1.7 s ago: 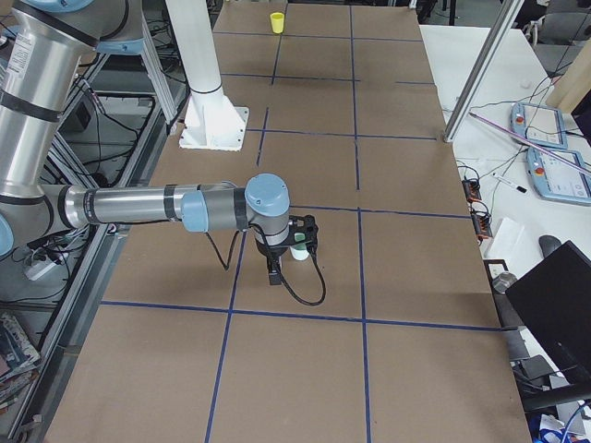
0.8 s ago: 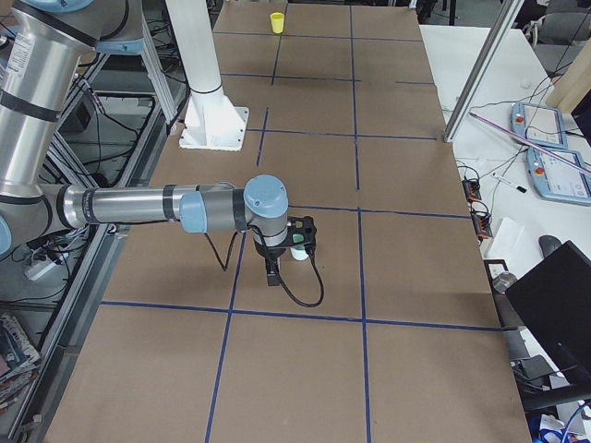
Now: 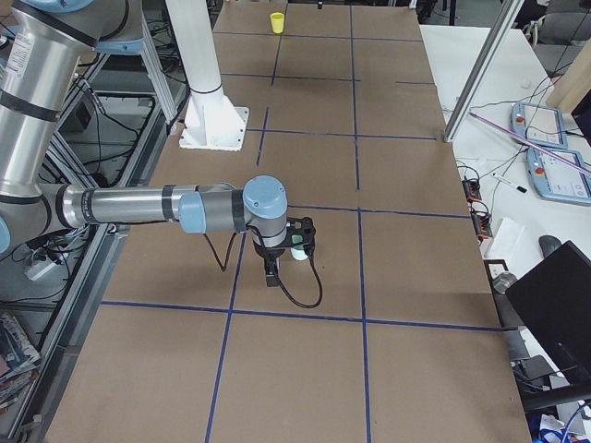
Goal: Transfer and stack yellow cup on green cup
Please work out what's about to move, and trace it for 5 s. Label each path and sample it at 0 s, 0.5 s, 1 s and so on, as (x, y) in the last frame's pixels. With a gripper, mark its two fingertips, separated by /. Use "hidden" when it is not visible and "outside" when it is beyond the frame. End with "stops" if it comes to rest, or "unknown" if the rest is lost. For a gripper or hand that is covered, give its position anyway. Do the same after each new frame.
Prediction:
robot's left gripper: (319, 7)/(318, 14) (317, 27)/(321, 37) (311, 37)/(321, 47) (300, 33)/(313, 42) (288, 25)/(303, 30) (280, 20)/(295, 21) (275, 21)/(289, 21) (272, 24)/(286, 24) (271, 26)/(285, 25) (270, 24)/(283, 23) (269, 18)/(279, 17)

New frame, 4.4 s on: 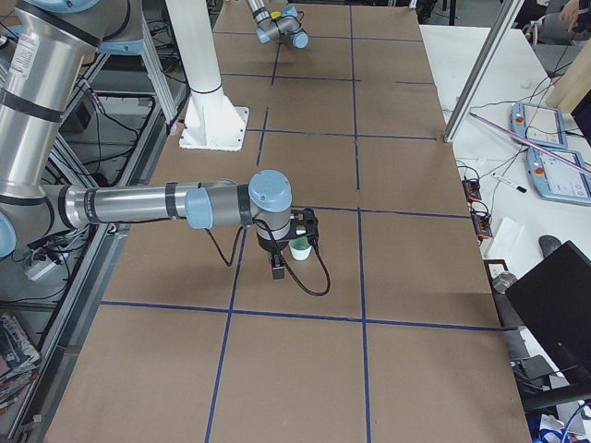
yellow cup: (276, 20) (275, 17) (274, 13) (309, 10) (338, 12) (363, 17) (370, 37) (370, 57) (352, 71) (334, 86) (321, 94)
robot's left gripper: (270, 24)/(283, 23) (269, 20)/(279, 19) (273, 11)/(283, 11) (299, 6)/(309, 8) (335, 8)/(344, 13) (363, 21)/(369, 28) (377, 40)/(379, 48) (373, 61)/(367, 68) (354, 81)/(344, 84) (337, 93)/(325, 95) (328, 97)/(315, 98)
robot's right gripper: (273, 244)/(277, 274) (273, 244)/(277, 273) (275, 240)/(280, 270) (279, 237)/(286, 266) (282, 234)/(291, 262) (285, 231)/(294, 259) (292, 210)/(305, 236) (312, 165)/(325, 189) (318, 110)/(325, 134) (314, 85)/(317, 107) (324, 82)/(324, 103)

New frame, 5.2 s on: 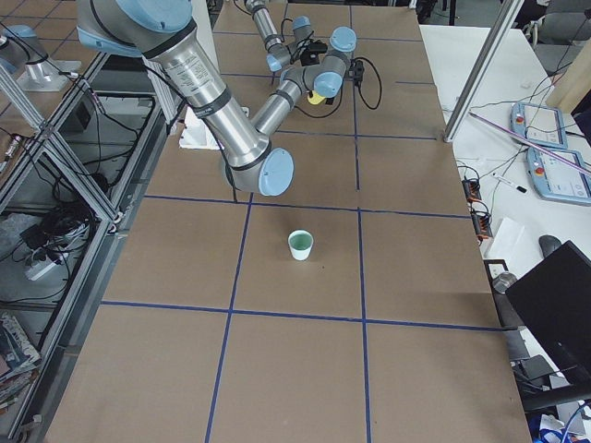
yellow cup: (316, 95) (314, 96) hidden hidden hidden (335, 126) (332, 153) (324, 193) (314, 211) (303, 229) (302, 235)
robot's right gripper: (327, 83)/(326, 103) (319, 86)/(318, 106) (314, 89)/(314, 107) (314, 99)/(314, 103) (317, 103)/(317, 104) (329, 125)/(329, 126) (330, 165)/(330, 166) (311, 205)/(310, 206) (294, 229)/(293, 230) (295, 237)/(294, 237) (293, 238)/(292, 240)

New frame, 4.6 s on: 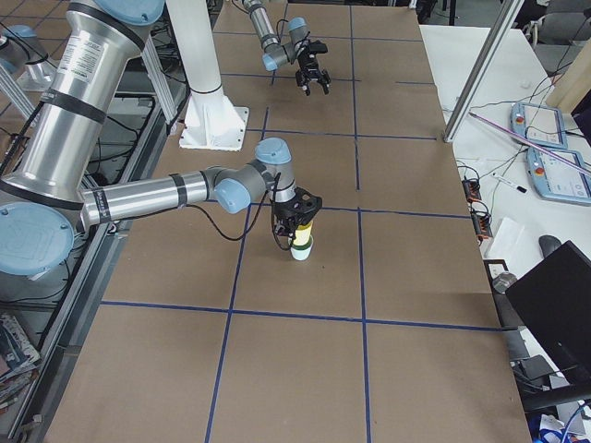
robot's left gripper: (325, 95)/(309, 97) (325, 96)/(308, 97) (323, 99)/(307, 99) (329, 100)/(317, 105) (349, 76)/(343, 83) (361, 39)/(356, 48) (361, 4)/(355, 13) outside/(339, 1) outside/(323, 0) stops
robot's right gripper: (294, 237)/(294, 238) (293, 239)/(292, 240) (300, 227)/(288, 242) (305, 228)/(293, 252) (306, 248)/(299, 276) (307, 257)/(304, 288) (317, 261)/(316, 292) (318, 267)/(316, 298) (303, 275)/(300, 306) (291, 275)/(288, 306) (290, 275)/(288, 307)

